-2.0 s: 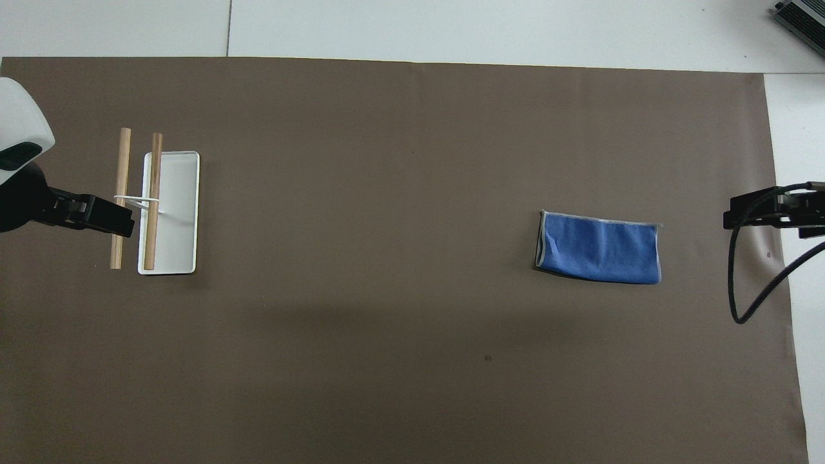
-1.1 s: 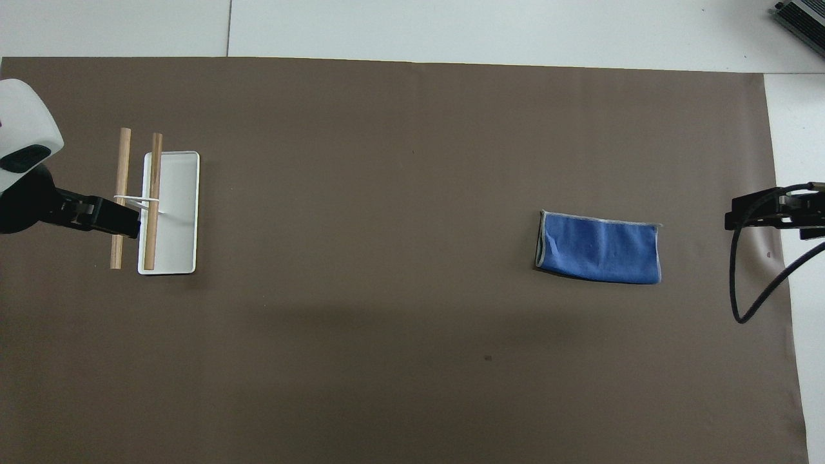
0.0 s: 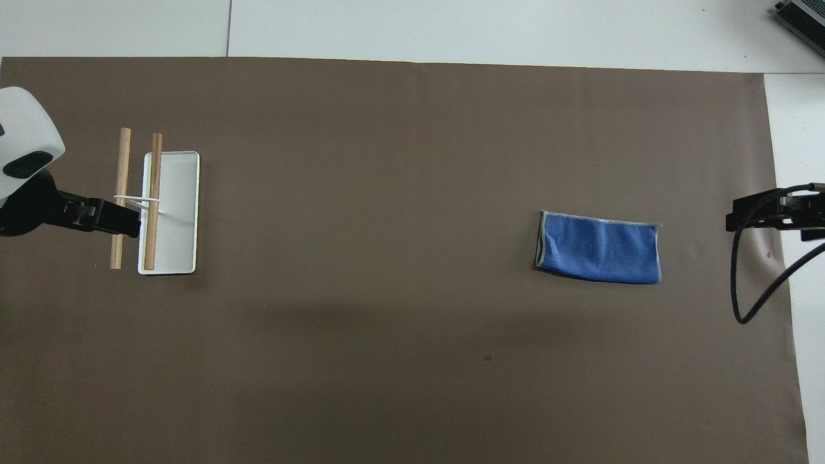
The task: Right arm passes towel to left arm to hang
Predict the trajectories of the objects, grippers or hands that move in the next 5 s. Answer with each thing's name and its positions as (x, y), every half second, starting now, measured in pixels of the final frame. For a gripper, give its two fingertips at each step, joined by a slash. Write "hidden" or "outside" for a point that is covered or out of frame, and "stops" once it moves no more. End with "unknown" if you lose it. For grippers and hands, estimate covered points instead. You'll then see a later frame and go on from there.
robot's left gripper: (133, 228)/(63, 218) (136, 232)/(67, 222) (137, 230)/(68, 220) (139, 225)/(70, 214) (141, 220)/(72, 210) (143, 220)/(73, 211) (155, 222)/(85, 212) stops
robot's right gripper: (803, 233)/(732, 224) (804, 236)/(734, 225) (801, 241)/(731, 231) (800, 238)/(731, 228) (791, 235)/(723, 226) (683, 226)/(628, 224) (636, 228)/(589, 228) (627, 242)/(582, 240) (620, 250)/(577, 247) (617, 251)/(577, 249) (599, 246)/(591, 246)

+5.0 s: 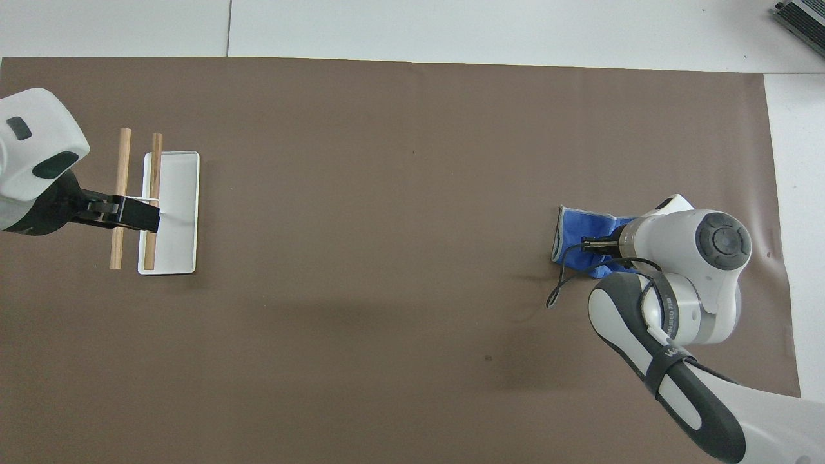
blue towel: (602, 242) (584, 227) (561, 202) (524, 193) (474, 202) (446, 203) (437, 205) (444, 208) (444, 207) (432, 203) (412, 204)
robot's left gripper: (153, 223)/(83, 215) (151, 223)/(82, 215) (154, 216)/(85, 212) (194, 189)/(135, 206) (280, 180)/(231, 215) (372, 189)/(333, 240) (408, 187)/(385, 244) (439, 191)/(420, 241) (426, 199)/(423, 208) (409, 191)/(408, 193) (395, 179)/(395, 181)
robot's right gripper: (599, 246)/(591, 246) (591, 228)/(585, 228) (569, 199)/(562, 199) (528, 200)/(522, 199) (477, 210)/(474, 206) (454, 204)/(453, 200) (444, 207)/(443, 203) (445, 206)/(444, 202) (445, 206)/(444, 202) (443, 202)/(441, 197) (476, 213)/(449, 199)

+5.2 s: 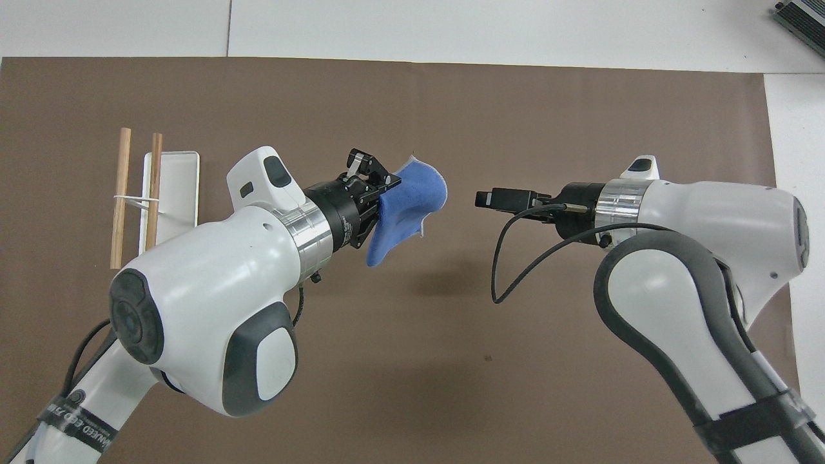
blue towel: (405, 206) (368, 188) (322, 176) (261, 166) (194, 160) (166, 168) (140, 176) (128, 181) (122, 185) (125, 184) (146, 183)
robot's left gripper: (394, 177)/(393, 178) (355, 156)/(354, 157) (310, 144)/(309, 146) (221, 121)/(221, 122) (153, 120)/(153, 121) (127, 133)/(127, 134) (79, 149)/(79, 150) (53, 162)/(53, 164) (44, 168)/(46, 169) (35, 164)/(45, 176) (8, 148)/(49, 198)
robot's right gripper: (517, 209)/(481, 199) (599, 199)/(550, 201) (672, 193)/(614, 190) (740, 199)/(674, 192) (779, 211)/(712, 200) (806, 229)/(733, 218) (806, 235)/(732, 225) (801, 234)/(728, 225) (771, 235)/(702, 227) (778, 235)/(708, 227) (779, 236)/(709, 228)

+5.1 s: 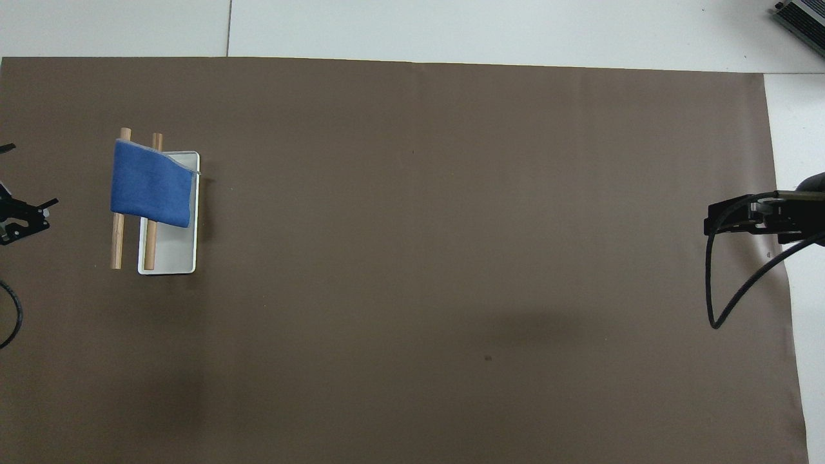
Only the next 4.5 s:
robot's left gripper: (4, 148)/(46, 198) (6, 146)/(41, 201) (112, 129)/(122, 189) (199, 140)/(179, 194) (197, 138)/(151, 170) (141, 146)/(76, 156) (98, 177)/(22, 177) (95, 210)/(19, 201) (86, 218)/(10, 210) (79, 227)/(2, 224)

